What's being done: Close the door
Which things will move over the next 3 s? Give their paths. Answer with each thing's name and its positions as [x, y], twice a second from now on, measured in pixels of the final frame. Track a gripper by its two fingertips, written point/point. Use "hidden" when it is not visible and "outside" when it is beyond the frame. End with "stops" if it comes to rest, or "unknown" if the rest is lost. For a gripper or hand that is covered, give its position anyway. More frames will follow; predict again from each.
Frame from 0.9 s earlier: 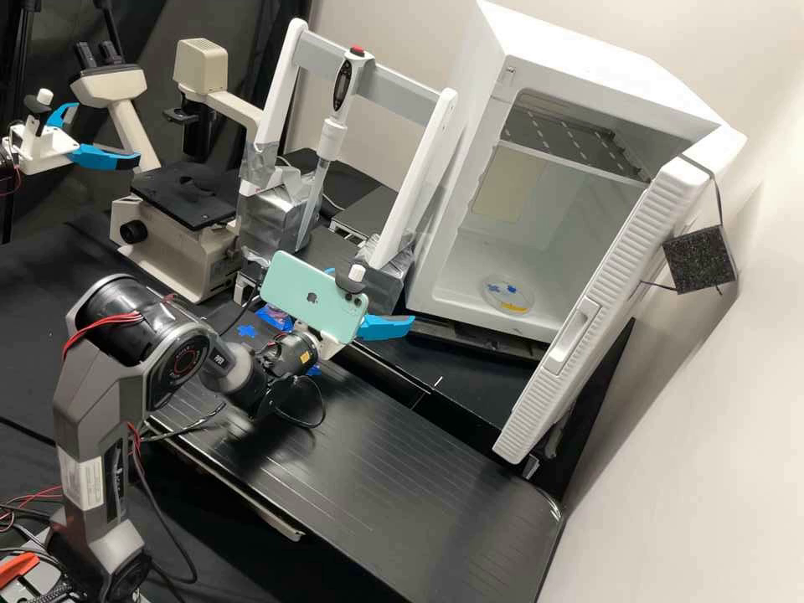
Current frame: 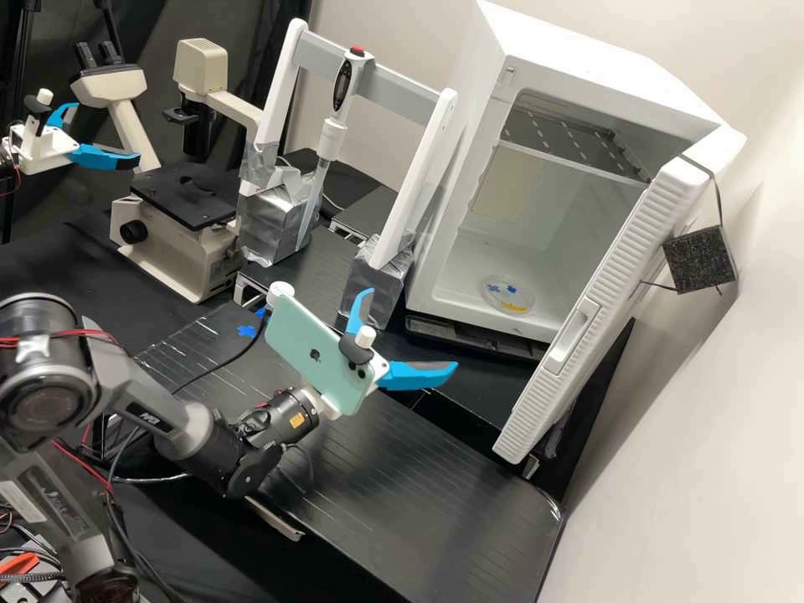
white incubator door: [624, 285] [624, 285] [624, 285] [621, 281] [599, 261] [571, 237] [562, 221]
robot's right gripper: [453, 373]/[359, 290] [521, 458]/[444, 335] [563, 454]/[486, 341] [556, 435]/[479, 324] [515, 389]/[424, 294] [475, 307]/[369, 239] [467, 287]/[359, 227]

